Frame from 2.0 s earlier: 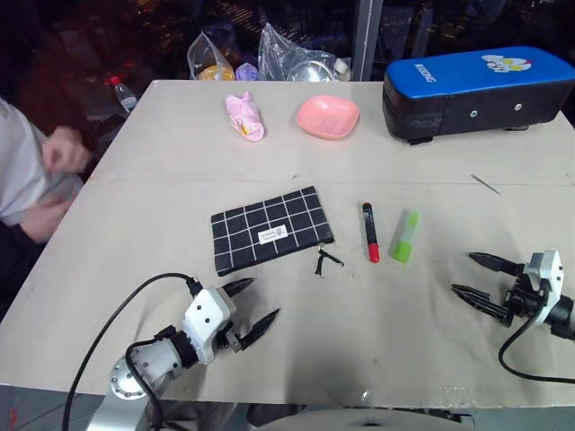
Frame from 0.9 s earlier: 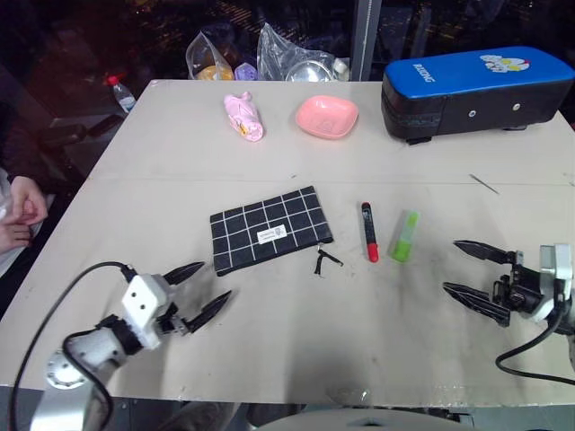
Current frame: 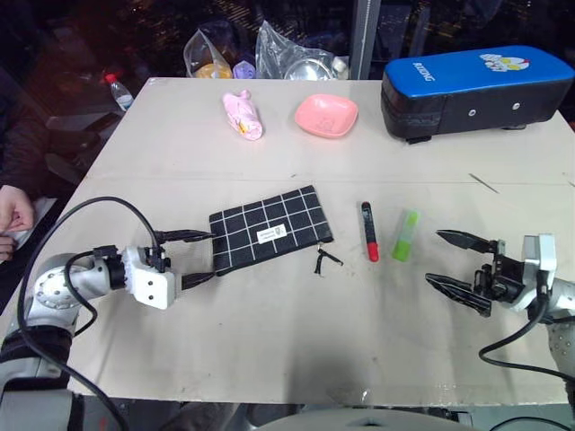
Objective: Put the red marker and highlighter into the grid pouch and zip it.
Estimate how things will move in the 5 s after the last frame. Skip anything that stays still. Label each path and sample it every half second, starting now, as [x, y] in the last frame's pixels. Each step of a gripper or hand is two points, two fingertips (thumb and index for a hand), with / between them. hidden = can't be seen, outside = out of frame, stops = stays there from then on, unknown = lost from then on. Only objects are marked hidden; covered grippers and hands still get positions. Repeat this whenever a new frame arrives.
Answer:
black grid pouch: [270, 230] [284, 222] [298, 215] [302, 198] [305, 175] [309, 173] [314, 178] [320, 186] [325, 189] [330, 191] [335, 195]
left gripper: [216, 235]/[217, 273] [246, 224]/[245, 247] [276, 213]/[273, 221] [282, 204]/[283, 209] [287, 185]/[290, 189] [292, 184]/[296, 188] [298, 188]/[301, 192] [303, 191]/[306, 195] [308, 195]/[310, 198] [312, 199]/[314, 203] [315, 203]/[317, 207]
right gripper: [425, 276]/[436, 232] [422, 273]/[434, 230] [419, 271]/[432, 228] [380, 243]/[402, 206] [353, 198]/[384, 178] [345, 173]/[367, 162] [345, 173]/[351, 169] [348, 188]/[352, 184] [337, 196]/[340, 191] [323, 202]/[324, 198] [306, 220]/[307, 216]
hand on the left: [7, 237]/[15, 242] [12, 230]/[22, 238] [16, 223]/[29, 233] [17, 211]/[33, 223] [17, 200]/[37, 213] [12, 202]/[30, 212] [9, 202]/[28, 212] [9, 219]/[25, 223] outside outside outside
hand on the right: [3, 227]/[12, 229] [8, 222]/[17, 224] [13, 217]/[22, 220] [13, 207]/[23, 209] [12, 198]/[22, 199] [4, 196]/[13, 197] [2, 193]/[10, 197] [2, 202]/[8, 209] [2, 213]/[8, 219] [2, 228]/[9, 232] [1, 244]/[4, 251]

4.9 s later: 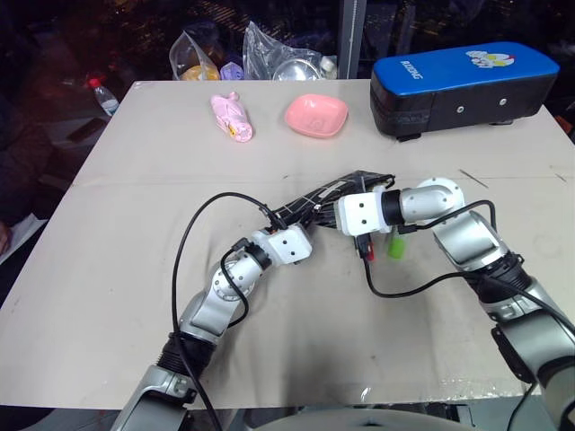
black grid pouch: [334, 195] [337, 197] [334, 192] [332, 188] [331, 177] [322, 171] [319, 168] [328, 168] [338, 169] [342, 174] [346, 172]
red-capped marker: [366, 231] [366, 231] [366, 231] [366, 231] [366, 231] [358, 230] [351, 216] hidden hidden hidden [337, 171]
left gripper: [314, 203]/[317, 207] [315, 203]/[318, 207] [311, 197]/[315, 201] [308, 192]/[311, 195] [300, 184]/[304, 187] [292, 183]/[295, 186] [289, 183]/[292, 186] [299, 185]/[302, 188] [308, 188]/[312, 191] [314, 189]/[318, 193] [316, 182]/[320, 185]
right gripper: [308, 218]/[309, 214] [299, 228]/[300, 224] [307, 219]/[315, 202] [315, 211]/[330, 181] [329, 200]/[345, 155] [345, 224]/[355, 202] [352, 223]/[359, 216] [347, 207]/[351, 200] [342, 192]/[344, 184] [338, 188]/[337, 177] [343, 198]/[347, 156]
hand on the right: [1, 244]/[4, 251] outside outside outside [4, 223]/[13, 226] [6, 201]/[15, 207] [4, 188]/[14, 195] [4, 198]/[14, 203] [4, 208]/[15, 211] [10, 221]/[16, 226] [4, 248]/[8, 255]

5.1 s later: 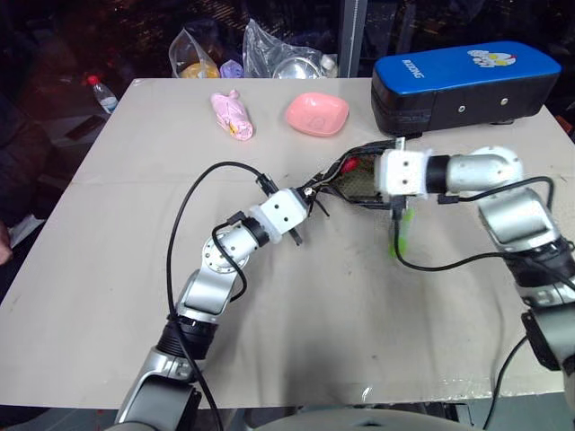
black grid pouch: [347, 171] [334, 151] [337, 154] [340, 157] [342, 161] [343, 162] [342, 163] [344, 163] [350, 164] [356, 166] [361, 154]
red-capped marker: [337, 171] [321, 163] [324, 165] [327, 168] [329, 171] [330, 171] [329, 172] hidden hidden hidden hidden
green highlighter: [400, 233] [400, 233] [402, 231] [404, 228] [407, 227] [406, 222] [409, 159] [394, 146] hidden hidden hidden
left gripper: [316, 180]/[320, 183] [306, 167]/[310, 171] [309, 170]/[313, 174] [312, 173]/[315, 176] [314, 176]/[317, 180] [315, 177]/[319, 181] [314, 179]/[317, 182] [315, 177]/[319, 181] [325, 175]/[328, 178] [333, 175]/[337, 179] [334, 169]/[338, 172]
right gripper: [345, 199]/[349, 150] [386, 224]/[411, 204] [396, 225]/[414, 209] [408, 220]/[419, 209] [419, 226]/[430, 209] [416, 233]/[423, 218] [425, 174]/[432, 154] [414, 151]/[414, 137] [376, 169]/[378, 151] [342, 189]/[352, 156] [376, 185]/[383, 128]
hand on the right: [2, 253]/[5, 261] outside outside outside [2, 198]/[7, 202] [2, 216]/[8, 220] outside outside outside outside outside

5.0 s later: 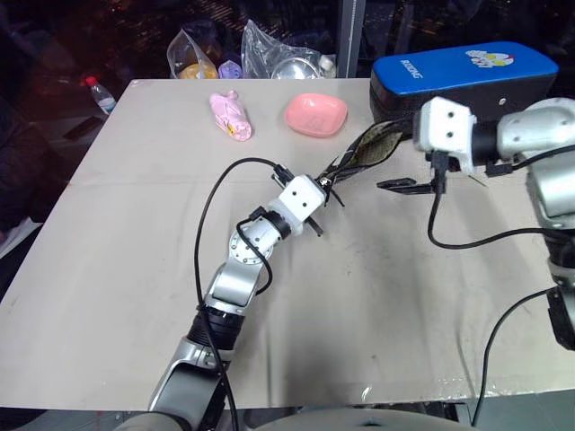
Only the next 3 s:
black grid pouch: [361, 154] [362, 158] [363, 161] [359, 161] [349, 167] [338, 184] [329, 208]
left gripper: [334, 169]/[338, 172] [335, 175]/[339, 179] [335, 177]/[338, 181] [331, 178]/[335, 181] [323, 182]/[327, 186] [291, 205]/[306, 218] [253, 233]/[281, 259]
right gripper: [376, 185]/[383, 128] [342, 215]/[364, 185] [316, 204]/[330, 183] [337, 183]/[339, 179] [398, 140]/[402, 136] [406, 180]/[416, 165] [413, 230]/[431, 201]
hand on the right: outside outside [8, 222]/[18, 221] [10, 206]/[20, 203] [2, 197]/[8, 198] outside outside

